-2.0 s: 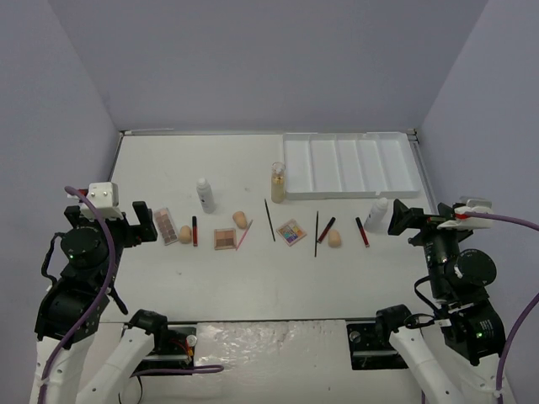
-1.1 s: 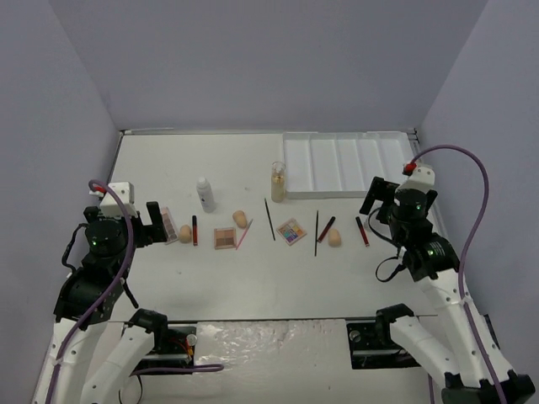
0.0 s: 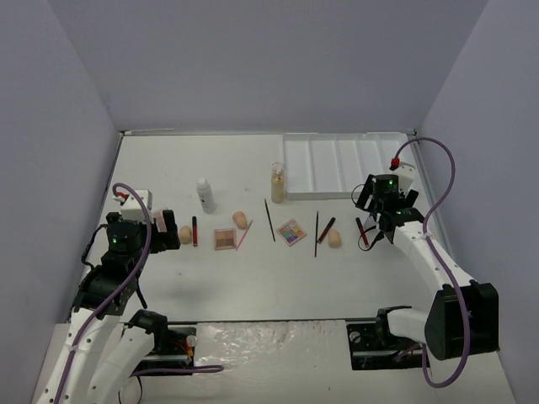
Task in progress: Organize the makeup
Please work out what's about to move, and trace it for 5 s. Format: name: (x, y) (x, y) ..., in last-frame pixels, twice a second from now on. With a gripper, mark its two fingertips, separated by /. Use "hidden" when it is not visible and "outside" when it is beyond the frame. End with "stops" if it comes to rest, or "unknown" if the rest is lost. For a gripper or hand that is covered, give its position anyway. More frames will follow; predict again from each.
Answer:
white plastic bottle: (376, 215) (376, 215) hidden hidden hidden hidden hidden (396, 141) stops
robot's right gripper: (368, 200)/(394, 211) (370, 205)/(388, 212) (374, 208)/(388, 211) (393, 132)/(408, 134) (394, 134)/(407, 135) (394, 133)/(406, 134) (392, 137)/(404, 139) (387, 135)/(408, 137) (388, 133)/(418, 136) (303, 163)/(330, 154) (272, 180)/(295, 168)

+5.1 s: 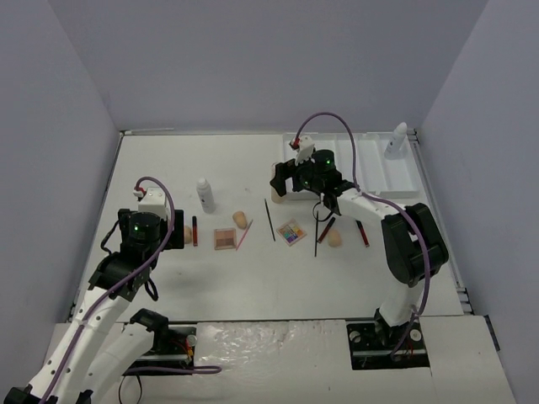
amber pump bottle: (278, 183) (278, 183) (279, 182) (282, 179) (284, 178) hidden hidden (403, 157) stops
robot's left gripper: (139, 228)/(175, 228) (139, 228)/(174, 228) (139, 228)/(174, 228) (139, 228)/(174, 228) (137, 229)/(173, 229) (134, 229)/(170, 228) (132, 229)/(169, 227) (133, 229)/(170, 228) (134, 229)/(170, 228) (134, 229)/(170, 228) (152, 221)/(186, 220)
robot's right gripper: (271, 183)/(294, 171) (266, 188)/(286, 176) (266, 184)/(280, 176) (270, 183)/(279, 178) (313, 151)/(325, 148) (402, 146)/(414, 150) (404, 156)/(415, 160) (402, 150)/(413, 154) (400, 148)/(411, 151) (394, 147)/(417, 154) (400, 133)/(431, 145)

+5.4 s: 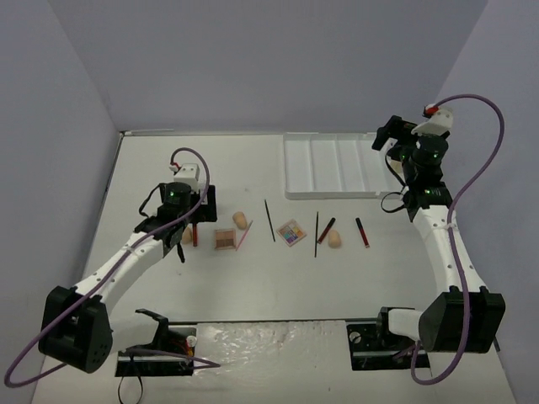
white plastic bottle: (205, 195) (205, 195) hidden (245, 178) (263, 199) (289, 225) hidden hidden hidden (285, 228) (285, 228)
colorful eyeshadow palette: (291, 232) (291, 232) (291, 232) (291, 232) (291, 232) (291, 232) hidden hidden hidden (287, 222) (287, 222)
robot's left gripper: (183, 205)/(213, 206) (191, 198)/(218, 199) (205, 190)/(216, 191) (240, 170)/(250, 174) (257, 181)/(264, 190) (298, 221)/(304, 231) (307, 240)/(314, 250) (302, 236)/(309, 246) (289, 223)/(297, 231) (278, 216)/(299, 235) (239, 189)/(267, 204)
robot's right gripper: (381, 129)/(413, 137) (361, 139)/(396, 141) (354, 147)/(388, 147) (330, 165)/(359, 157) (303, 167)/(326, 150) (353, 166)/(390, 164) (365, 177)/(402, 181) (355, 184)/(390, 185) (345, 189)/(378, 186) (330, 202)/(360, 194) (318, 210)/(344, 197)

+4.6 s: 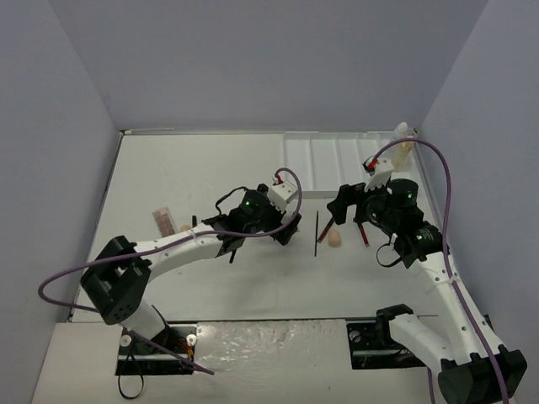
white plastic bottle: (285, 228) (285, 228) (285, 228) (285, 228) (285, 228) (334, 191) hidden hidden (403, 169) stops
robot's left gripper: (276, 210)/(298, 230) (218, 187)/(248, 197) (135, 201)/(172, 198) (126, 224)/(163, 221) (129, 221)/(165, 219) (134, 213)/(170, 211) (135, 213)/(171, 211) (138, 213)/(173, 212) (141, 213)/(176, 214) stops
robot's right gripper: (328, 205)/(357, 196) (312, 212)/(337, 200) (279, 224)/(303, 207) (272, 226)/(293, 212) (280, 225)/(290, 218) (308, 177)/(322, 173) (394, 164)/(407, 168) (406, 161)/(418, 165) (402, 163)/(414, 167) (396, 160)/(421, 169) (384, 163)/(412, 173)

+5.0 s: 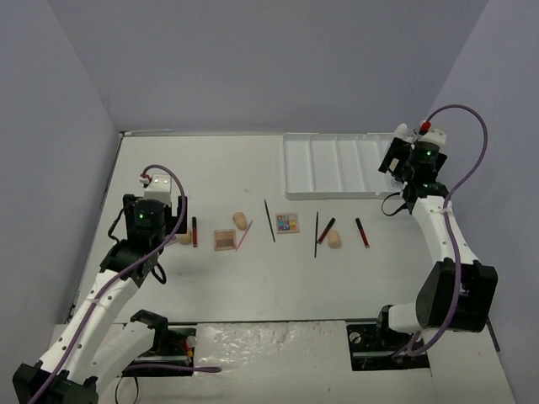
red lip gloss with black cap: (362, 231) (362, 231) hidden hidden (375, 159) (374, 173) hidden (374, 173) stops
red lip gloss with black cap: (326, 230) (326, 230) (326, 230) (326, 230) (326, 230) (326, 230) (326, 230) (326, 230) (326, 227) (335, 205) (375, 161)
robot's left gripper: (142, 211)/(177, 212) (150, 212)/(185, 215) (152, 212)/(186, 216) (151, 211)/(185, 214) (150, 211)/(185, 214) (151, 211)/(185, 215) (151, 211)/(185, 215) (152, 210)/(187, 215) (153, 210)/(188, 214) (152, 210)/(187, 214) (155, 216)/(190, 217)
robot's right gripper: (388, 161)/(417, 171) (353, 221)/(378, 230) (348, 232)/(360, 235) (355, 206)/(358, 206) (377, 161)/(380, 161) (371, 172)/(381, 171) (334, 175)/(350, 177) (323, 225)/(337, 229) (326, 222)/(330, 223) (332, 191)/(336, 192) (376, 151)/(379, 151)

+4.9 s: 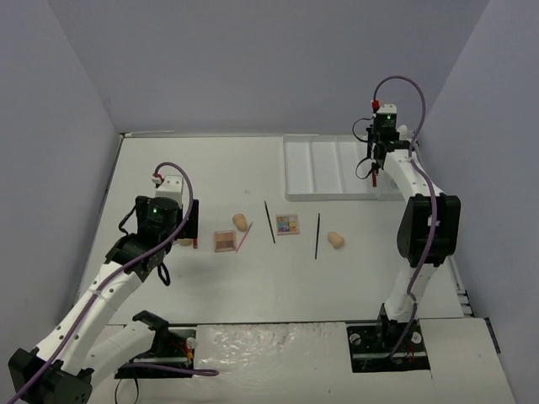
red lip gloss with black cap: (376, 161) (371, 166) (367, 172) (365, 173) (365, 173) (365, 173) hidden hidden (365, 173) (365, 173) hidden
red lip gloss with black cap: (195, 231) hidden hidden hidden hidden hidden hidden (227, 185) (246, 173) (252, 170) (284, 160)
robot's left gripper: (155, 216)/(190, 218) (164, 228)/(197, 225) (177, 237)/(197, 234) (189, 245)/(200, 244) (193, 242)/(202, 241) (195, 242)/(202, 241) (200, 241)/(203, 240) (224, 203)/(226, 203) (249, 190)/(251, 189) (254, 188)/(256, 187) (240, 197)/(259, 193)
robot's right gripper: (376, 150)/(380, 150) (364, 162)/(378, 161) (360, 125)/(388, 127) (341, 158)/(367, 162) (340, 156)/(367, 159) (338, 160)/(365, 162) (334, 161)/(361, 162) (284, 166)/(304, 163) (247, 174)/(261, 171) (244, 177)/(248, 176) (268, 170)/(271, 170)

